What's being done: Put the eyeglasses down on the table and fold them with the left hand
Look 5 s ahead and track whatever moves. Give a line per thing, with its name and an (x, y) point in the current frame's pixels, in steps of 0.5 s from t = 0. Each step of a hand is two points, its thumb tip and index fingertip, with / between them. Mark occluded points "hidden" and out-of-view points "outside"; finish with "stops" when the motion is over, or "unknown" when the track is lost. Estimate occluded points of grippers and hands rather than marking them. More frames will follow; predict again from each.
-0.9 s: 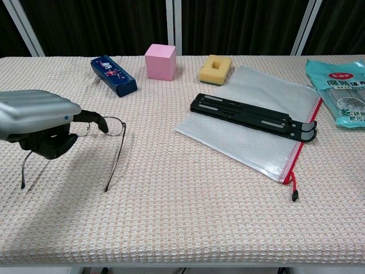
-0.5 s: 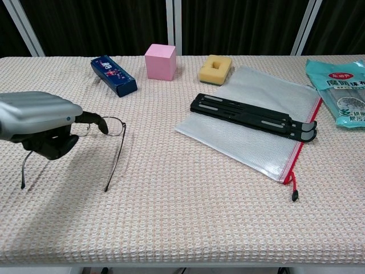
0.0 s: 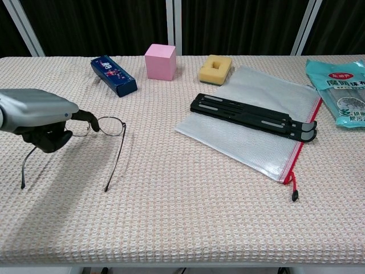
thin metal-frame eyeglasses: (80, 144) (72, 128) (76, 114) (78, 108) (79, 109) (90, 110) (93, 114) stops
left robot hand: (70, 134)/(97, 130) (63, 126)/(88, 124) (54, 118)/(80, 120) (23, 114)/(36, 117) (3, 110)/(15, 82) (27, 119)/(57, 96) (50, 127)/(77, 105) (45, 71)/(71, 40) (102, 99)/(136, 68) (123, 114)/(152, 88) (99, 116)/(122, 90)

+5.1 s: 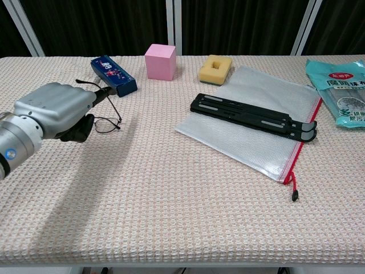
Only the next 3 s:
thin metal-frame eyeglasses: (91, 116) (88, 123) (83, 126) stops
left robot hand: (91, 117)/(113, 90) (63, 131)/(87, 107) (52, 140)/(76, 118) (55, 133)/(81, 109) (52, 137)/(78, 113) (53, 141)/(79, 118) (27, 126)/(48, 75)

